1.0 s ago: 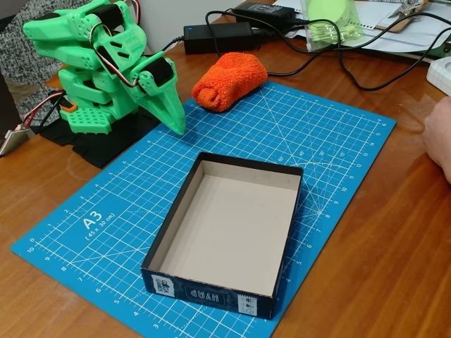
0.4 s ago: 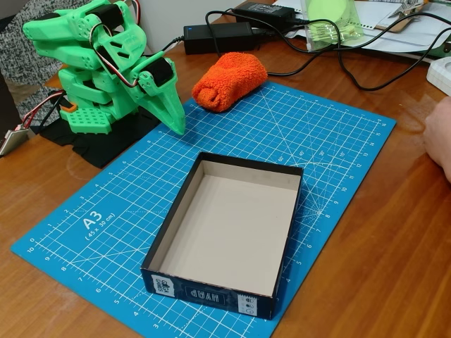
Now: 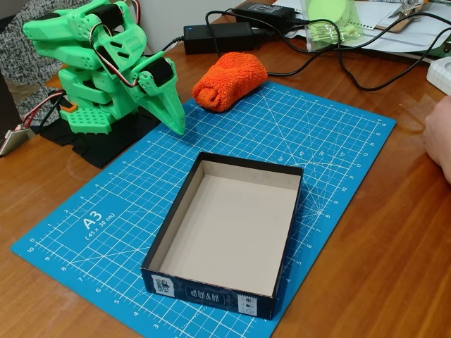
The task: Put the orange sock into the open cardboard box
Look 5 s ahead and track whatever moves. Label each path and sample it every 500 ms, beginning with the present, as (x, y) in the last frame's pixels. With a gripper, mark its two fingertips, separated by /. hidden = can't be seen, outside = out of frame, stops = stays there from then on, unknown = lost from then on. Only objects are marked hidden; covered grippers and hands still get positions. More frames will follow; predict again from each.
orange rolled sock: (229, 81) (229, 81) (229, 81) (229, 81) (229, 81) (230, 81) (233, 81) (257, 61) hidden hidden hidden
gripper: (183, 132)/(183, 132) (195, 129)/(195, 129) (226, 41)/(226, 41) (216, 44)/(244, 42) (201, 64)/(256, 70) (211, 70)/(261, 76) (226, 80)/(235, 81) (247, 67)/(249, 67) outside (274, 37)/(275, 35) (234, 126)/(236, 125)

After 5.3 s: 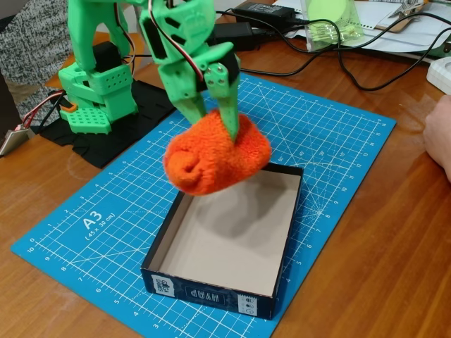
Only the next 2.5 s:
orange rolled sock: (217, 153) (219, 176) (243, 207) (250, 215) stops
gripper: (223, 153)/(225, 153) (220, 190)/(222, 190) (226, 183)/(254, 182) (225, 165)/(254, 163) (213, 35)/(213, 35) (184, 127)/(184, 127)

